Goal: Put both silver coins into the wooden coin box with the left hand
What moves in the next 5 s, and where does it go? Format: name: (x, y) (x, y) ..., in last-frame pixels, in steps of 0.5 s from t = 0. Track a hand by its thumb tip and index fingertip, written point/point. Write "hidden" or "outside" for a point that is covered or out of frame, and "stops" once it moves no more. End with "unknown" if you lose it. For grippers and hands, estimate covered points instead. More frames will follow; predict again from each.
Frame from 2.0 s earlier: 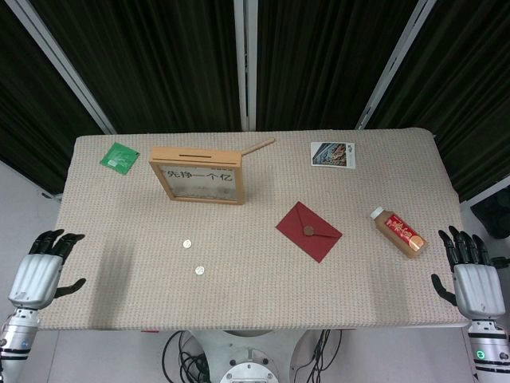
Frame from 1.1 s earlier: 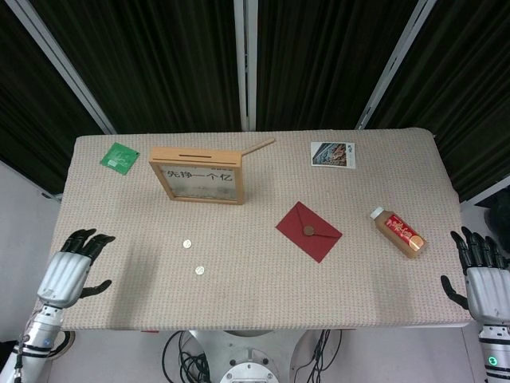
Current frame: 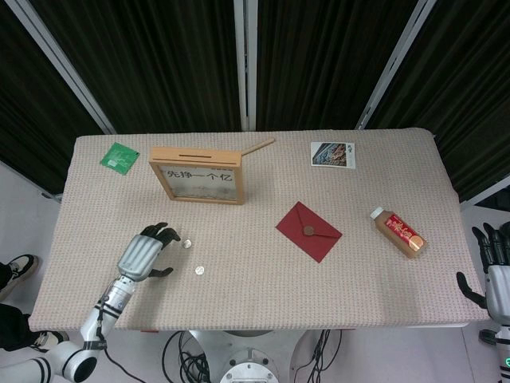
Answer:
left robot hand: (172, 270)/(180, 239) (181, 266)/(188, 239) (180, 258)/(185, 240) (182, 255)/(186, 243) (183, 253)/(187, 243) (184, 250)/(188, 243) (186, 245)/(190, 241) (187, 244)/(192, 239) (189, 244)/(193, 239) (191, 244)/(195, 239) (193, 245)/(196, 239)
right robot hand: (459, 273)/(473, 228) (462, 272)/(477, 227) (460, 272)/(474, 227) (461, 274)/(475, 229) (460, 276)/(472, 231) (461, 278)/(473, 232) (464, 278)/(476, 234) (466, 278)/(478, 233) (467, 278)/(480, 234) (468, 278)/(483, 234) (471, 278)/(486, 235)

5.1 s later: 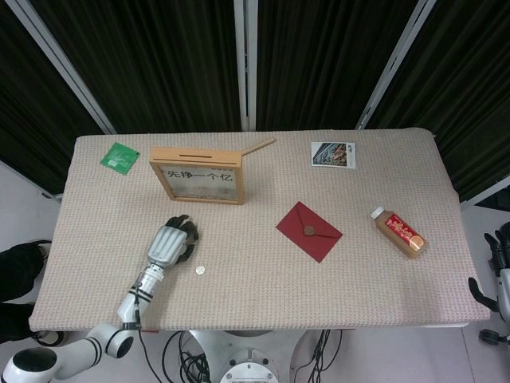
silver coin: (190, 243) (190, 242) (190, 242) (190, 242) (190, 240) (170, 225) (162, 187) (181, 143) (192, 150) (191, 152) (193, 155)
left robot hand: (193, 245)/(196, 239) (193, 245)/(195, 236) (192, 245)/(191, 238) (190, 243)/(190, 239) (190, 242)/(191, 238) (170, 227)/(170, 223) (162, 190)/(162, 185) (181, 145)/(180, 140) (192, 152)/(192, 147) (191, 155)/(191, 150) (193, 156)/(193, 152)

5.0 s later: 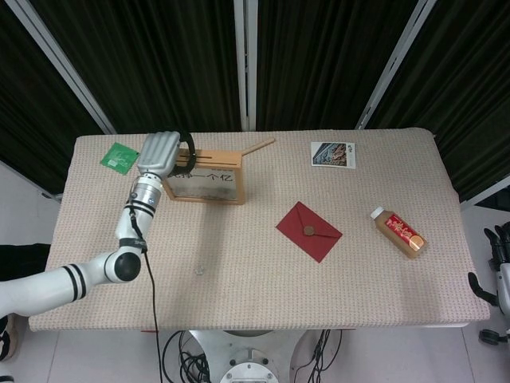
left robot hand: (194, 156)/(193, 152) (193, 155)/(193, 144) (198, 176)/(206, 147) (165, 256)/(170, 229) (171, 285)/(179, 260) (190, 287)/(198, 266) (194, 280)/(200, 265) (197, 277)/(202, 267) (198, 275)/(203, 268) (200, 274)/(205, 265) (199, 272)/(205, 263)

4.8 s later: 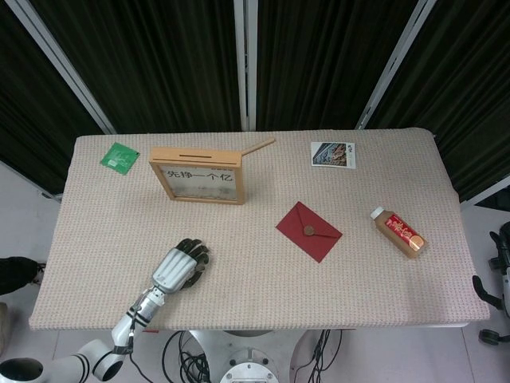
silver coin: (200, 269) (199, 269) (199, 269) (198, 262) (175, 200) (183, 160) (196, 152) (194, 155) hidden hidden hidden
left robot hand: (200, 272)/(206, 263) (198, 272)/(202, 263) (198, 271)/(200, 266) (198, 263)/(198, 259) (175, 202)/(175, 198) (183, 161)/(183, 157) (196, 154)/(196, 150) (194, 156)/(194, 152) (193, 154)/(195, 134) (185, 163)/(190, 137) (130, 222)/(137, 195)
right robot hand: (475, 276)/(491, 233) (474, 277)/(490, 233) (473, 277)/(489, 233) (476, 274)/(492, 231) (471, 271)/(487, 227) (470, 271)/(486, 227) (474, 271)/(491, 228) (475, 272)/(491, 229) (475, 272)/(492, 229) (471, 272)/(488, 228) (459, 269)/(471, 226)

